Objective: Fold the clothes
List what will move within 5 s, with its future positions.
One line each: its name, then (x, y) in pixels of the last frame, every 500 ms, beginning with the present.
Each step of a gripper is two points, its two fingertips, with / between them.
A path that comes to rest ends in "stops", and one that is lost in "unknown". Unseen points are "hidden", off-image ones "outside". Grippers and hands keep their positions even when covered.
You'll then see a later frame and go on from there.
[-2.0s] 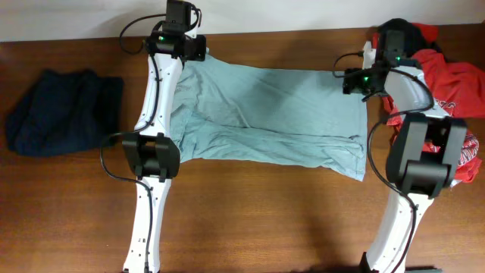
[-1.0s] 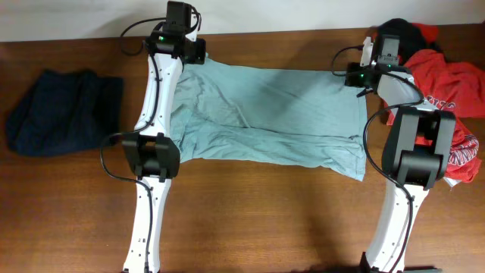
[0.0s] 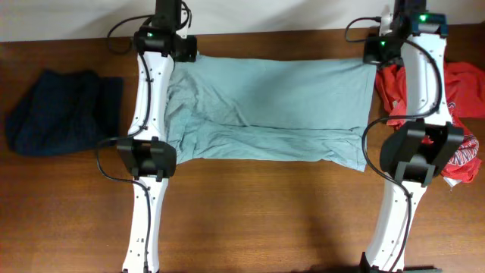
light teal t-shirt: (268, 109) (261, 121) (261, 123) (263, 122) (265, 120) (269, 118) (271, 118) (281, 124) (278, 134) (277, 132) (269, 119)
robot's left gripper: (184, 51)/(184, 51) (180, 67)/(180, 67) (179, 79)/(179, 79) (179, 75)/(179, 75) (182, 69)/(182, 69) (178, 62)/(178, 62) (178, 58)/(178, 58) (178, 74)/(178, 74) (183, 97)/(183, 97) (183, 89)/(183, 89) (175, 67)/(175, 67)
robot's right gripper: (370, 60)/(371, 60) (370, 88)/(370, 88) (373, 92)/(373, 92) (377, 89)/(377, 89) (381, 85)/(381, 85) (390, 82)/(390, 82) (393, 80)/(394, 80) (399, 90)/(399, 90) (374, 113)/(375, 113) (380, 87)/(380, 87) (386, 81)/(386, 81)

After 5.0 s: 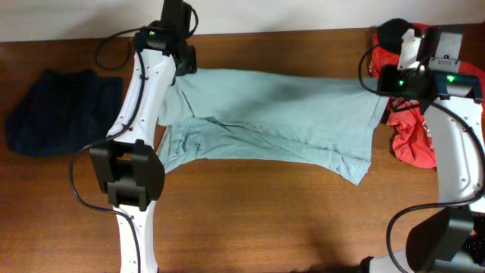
light teal t-shirt: (269, 119) (268, 135) (264, 140) (259, 140) stops
robot's left gripper: (175, 67)/(175, 67) (177, 102)/(177, 102) (178, 112)/(178, 112) (164, 112)/(189, 113) (131, 81)/(170, 75) (119, 85)/(157, 76) (120, 89)/(158, 80) (120, 91)/(158, 82) (121, 96)/(158, 86) stops
robot's right gripper: (386, 81)/(386, 81) (376, 104)/(377, 104) (367, 130)/(376, 132) (356, 127)/(378, 136) (355, 135)/(384, 146) (355, 145)/(374, 152) (352, 152)/(375, 161) (352, 153)/(366, 158) (356, 151)/(357, 152) (356, 150)/(375, 158) (357, 151)/(375, 156)

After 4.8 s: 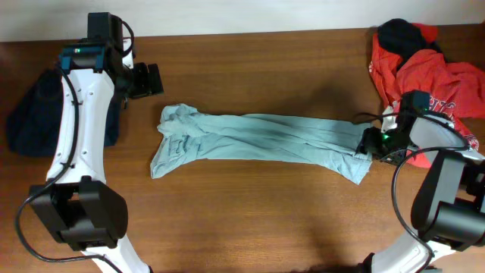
light teal t-shirt: (259, 140) (259, 140) (265, 141) (272, 142) (257, 142) (244, 142) stops
robot's right gripper: (358, 151)/(378, 158) (361, 151)/(365, 152) (364, 158)/(364, 158) (382, 142)/(383, 142) (320, 127)/(320, 127) (271, 135)/(274, 135) (264, 138)/(285, 137) (290, 127)/(306, 125) (291, 131)/(300, 130) (291, 135)/(293, 134) (282, 150)/(282, 150)

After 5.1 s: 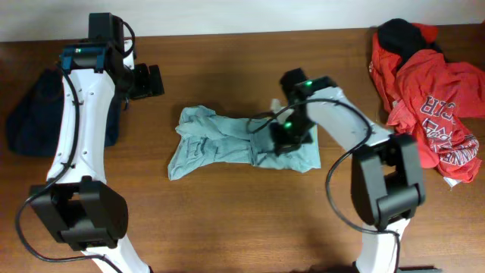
light teal t-shirt: (242, 143) (245, 145) (245, 145) (245, 145) (245, 145) (245, 144) (233, 130) stops
robot's left gripper: (121, 97)/(159, 88) (121, 97)/(159, 88) (122, 96)/(160, 87) (122, 96)/(160, 87) (122, 96)/(160, 87) (122, 96)/(160, 87) (122, 96)/(160, 87) (130, 97)/(166, 87) (155, 131)/(186, 120) (161, 136)/(190, 127) (174, 139)/(200, 130)
robot's right gripper: (274, 154)/(274, 154) (255, 144)/(269, 139) (253, 131)/(268, 125) (247, 130)/(262, 126) (250, 130)/(254, 129) (252, 123)/(252, 123) (243, 95)/(245, 94) (238, 112)/(270, 102) (289, 75)/(322, 78) (295, 78)/(327, 81) (295, 79)/(327, 82)

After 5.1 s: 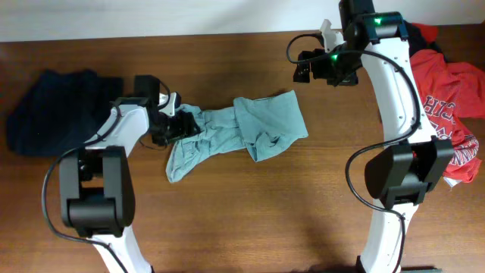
light teal t-shirt: (235, 131) (235, 133) (226, 125) (218, 117) (223, 118) (231, 119) stops
robot's left gripper: (180, 138)/(198, 132) (183, 143)/(185, 142) (160, 131)/(162, 130) (183, 102)/(185, 102) (206, 103)/(209, 103) (223, 101)/(236, 104) (225, 94)/(258, 102) (161, 72)/(194, 64) (104, 90)/(135, 72) (105, 94)/(137, 76) (105, 94)/(137, 76)
robot's right gripper: (295, 79)/(327, 81) (300, 82)/(333, 84) (300, 82)/(334, 84) (300, 99)/(332, 101) (294, 114)/(325, 117) (289, 111)/(319, 116) (303, 89)/(330, 99) (275, 96)/(299, 100) (215, 109)/(240, 102) (207, 116)/(228, 111) (220, 119)/(236, 115)

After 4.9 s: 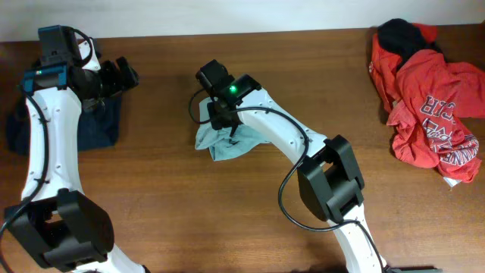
light teal t-shirt: (233, 122) (233, 122) (233, 123) (236, 122) (241, 122) (247, 123) (252, 123) (253, 123) (253, 122) (255, 123) (261, 125)
robot's right gripper: (219, 119)/(235, 116) (219, 116)/(233, 114) (228, 122)/(228, 122) (264, 103)/(264, 103) (284, 125)/(301, 125) (261, 109)/(277, 107) (237, 125)/(252, 119) (242, 125)/(249, 121) (263, 131)/(263, 131) (296, 137)/(296, 137) (289, 136)/(301, 137)

